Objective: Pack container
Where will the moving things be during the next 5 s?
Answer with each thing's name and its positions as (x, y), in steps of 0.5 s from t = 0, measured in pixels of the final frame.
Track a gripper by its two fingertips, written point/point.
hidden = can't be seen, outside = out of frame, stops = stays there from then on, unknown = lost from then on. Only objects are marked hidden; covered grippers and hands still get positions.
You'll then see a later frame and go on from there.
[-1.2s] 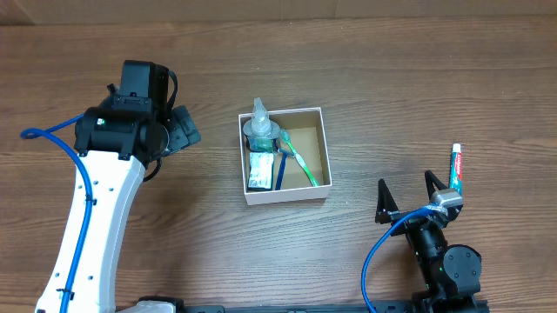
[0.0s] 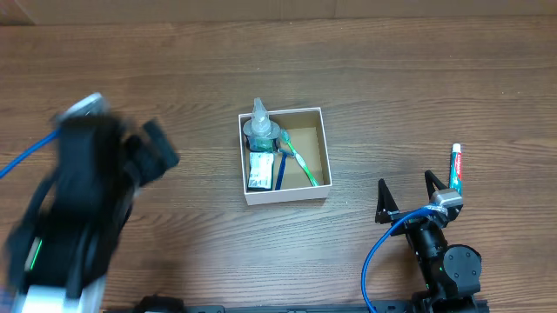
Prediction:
left gripper: (117, 130)/(151, 122) outside (73, 301)/(123, 281) (101, 237)/(154, 228) (131, 182)/(184, 182) (140, 185)/(189, 181) stops

